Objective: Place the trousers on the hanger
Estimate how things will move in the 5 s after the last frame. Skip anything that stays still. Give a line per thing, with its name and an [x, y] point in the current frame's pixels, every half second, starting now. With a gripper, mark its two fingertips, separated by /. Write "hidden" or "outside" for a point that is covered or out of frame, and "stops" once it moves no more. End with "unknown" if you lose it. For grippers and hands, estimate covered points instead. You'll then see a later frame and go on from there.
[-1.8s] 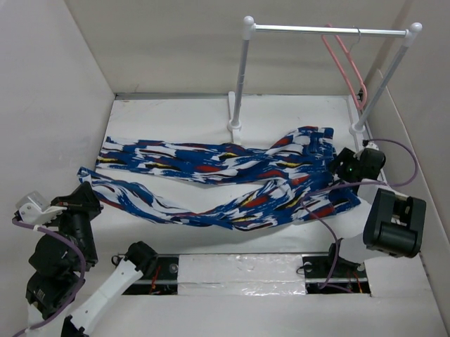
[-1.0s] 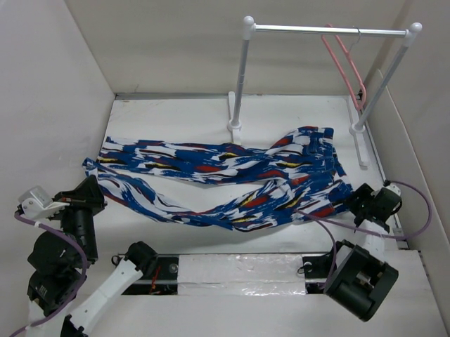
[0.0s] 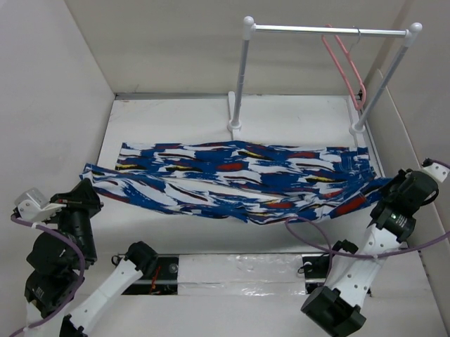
blue patterned trousers: [246, 180] [251, 180] [250, 175] [246, 169] [246, 162] [246, 159] [245, 159] [244, 153] [243, 148] stops
robot's left gripper: [86, 177]/[86, 177] [128, 165]/[128, 165] [101, 157]/[101, 157] [103, 150]/[103, 150] [102, 142]/[102, 142] [96, 143]/[96, 143] [91, 148]/[91, 148] [104, 142]/[104, 142] [97, 135]/[111, 125] [109, 150]/[117, 142] [121, 164]/[131, 152]
robot's right gripper: [395, 183]/[396, 183] [386, 177]/[386, 177] [375, 164]/[375, 164] [364, 148]/[364, 148] [359, 143]/[359, 143] [363, 137]/[363, 137] [362, 137]/[362, 137] [356, 131]/[356, 131] [345, 120]/[356, 129] [344, 128]/[359, 139] [339, 156]/[346, 161]

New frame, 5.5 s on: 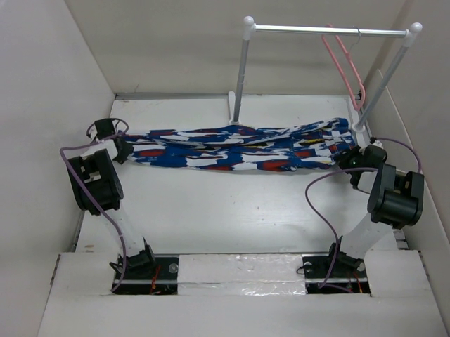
blue patterned trousers: [243, 148] [247, 159] [253, 180] [252, 187] [252, 187] [252, 187] [250, 189] [248, 192] [248, 194] [251, 192] [244, 192]
robot's left gripper: [127, 157]/[130, 153] [128, 156]/[128, 156] [120, 179]/[124, 175] [161, 145]/[162, 144] [238, 180]/[238, 180] [238, 183]/[238, 183] [233, 187]/[233, 187] [241, 205]/[241, 205] [259, 217]/[259, 217] [276, 222]/[276, 222] [248, 217]/[264, 221]
robot's right gripper: [336, 156]/[336, 156] [348, 167]/[348, 167] [360, 187]/[365, 191] [354, 193]/[370, 208] [369, 196]/[384, 213] [359, 200]/[369, 215] [365, 197]/[366, 197] [339, 167]/[340, 167] [303, 144]/[304, 144] [274, 112]/[275, 112] [268, 109]/[269, 109]

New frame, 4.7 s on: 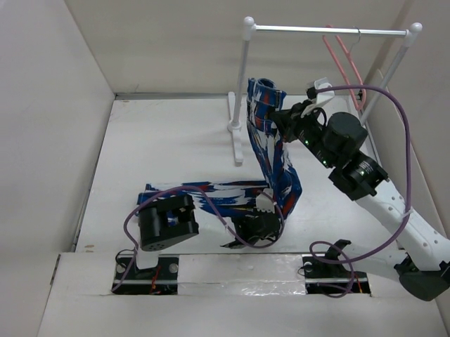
blue patterned trousers: [253, 190] [235, 194] [202, 199] [189, 209] [184, 212] [184, 212] [190, 207] [193, 204] stops
robot's left gripper: [278, 223]/[278, 223] [224, 194]/[236, 193] [146, 172]/[147, 171] [149, 169]/[154, 167] [212, 180]/[218, 180] [203, 194]/[207, 193] [204, 174]/[208, 172] [218, 160]/[218, 160] [238, 168]/[238, 168] stops
robot's right gripper: [272, 111]/[273, 111] [249, 115]/[250, 115] [167, 149]/[168, 149] [162, 201]/[173, 183] [241, 198]/[257, 186] [252, 219]/[261, 214] [262, 203]/[262, 203] [262, 197]/[273, 192] [364, 75]/[365, 75] [356, 71]/[376, 68] [351, 80]/[363, 78]

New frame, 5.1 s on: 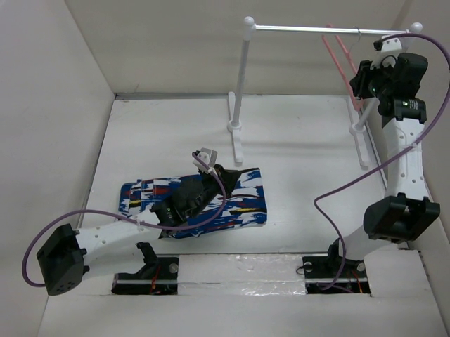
pink hanger: [346, 67] [338, 58] [326, 100] [294, 144] [289, 162] [290, 167] [287, 170] [282, 174] [277, 184] [273, 196] [270, 201]
robot's left gripper: [238, 171]/[238, 171] [239, 172]/[240, 173] [243, 175]/[246, 176] [275, 163]/[281, 164] [283, 156]/[288, 157] [284, 155]/[290, 155] [285, 159]/[289, 160] [286, 162]/[289, 163] [275, 170]/[276, 170] [269, 182]/[269, 182] [269, 194]/[269, 194]
robot's right gripper: [351, 80]/[358, 79] [350, 76]/[351, 76] [345, 109]/[345, 109] [303, 157]/[304, 157] [298, 172]/[299, 171] [296, 176]/[297, 176] [294, 180]/[295, 180] [291, 182]/[291, 182] [275, 187]/[291, 180] [277, 194]/[277, 194] [270, 202]/[271, 201]

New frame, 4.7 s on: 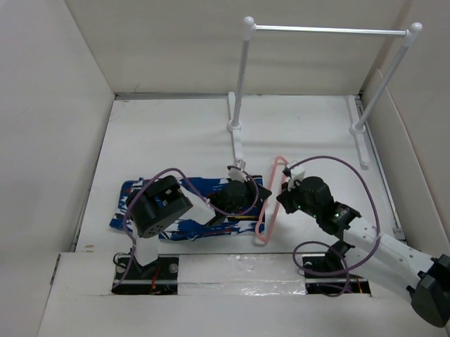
blue patterned trousers: [190, 207] [190, 207] [190, 207] [193, 207] [208, 205] [234, 200] [245, 196] [252, 194] [251, 194] [249, 191] [252, 186]
pink hanger: [271, 200] [270, 202] [263, 201] [264, 199] [262, 197] [254, 196] [248, 197] [245, 196] [245, 194] [248, 186] [252, 180]
robot's left gripper: [269, 191]/[269, 191] [266, 195]/[266, 195] [259, 194]/[259, 194] [259, 193]/[260, 193] [258, 188]/[258, 188] [249, 190]/[249, 190] [244, 191]/[244, 191] [241, 192]/[241, 192] [241, 190]/[242, 190] [248, 178]/[248, 178] [253, 173]/[253, 173]
robot's right gripper: [276, 197]/[276, 197] [267, 209]/[270, 206] [261, 209]/[266, 206] [260, 206]/[261, 205] [282, 192]/[282, 192] [305, 189]/[305, 189] [319, 179]/[319, 179] [325, 181]/[325, 181] [323, 182]/[323, 182] [295, 174]/[298, 173] [245, 210]/[253, 201]

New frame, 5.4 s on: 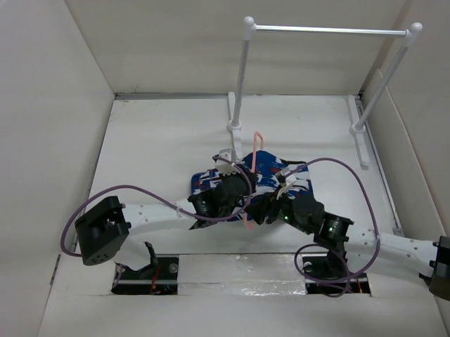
blue patterned trousers: [252, 186] [252, 185] [252, 181] [252, 180] [253, 178] [261, 167] [278, 146] [315, 110] [333, 92] stops
pink hanger: [252, 180] [252, 179] [251, 176] [252, 175] [257, 169] [271, 154] [290, 130] [319, 93] [336, 70] [340, 69] [342, 68]
robot's left gripper: [253, 173]/[253, 173] [252, 175]/[253, 175] [252, 174]/[252, 174] [251, 173]/[251, 173] [252, 163]/[266, 163] [248, 143]/[263, 145] [228, 137]/[239, 138] [214, 171]/[225, 172] [206, 184]/[214, 184] stops
robot's right gripper: [244, 206]/[253, 200] [242, 201]/[247, 198] [243, 199]/[246, 197] [245, 198]/[247, 198] [254, 191]/[255, 190] [263, 177]/[263, 176] [285, 147]/[285, 147] [314, 100]/[314, 101] [327, 75]/[327, 76] [330, 72]/[329, 74] [333, 70]/[332, 71]

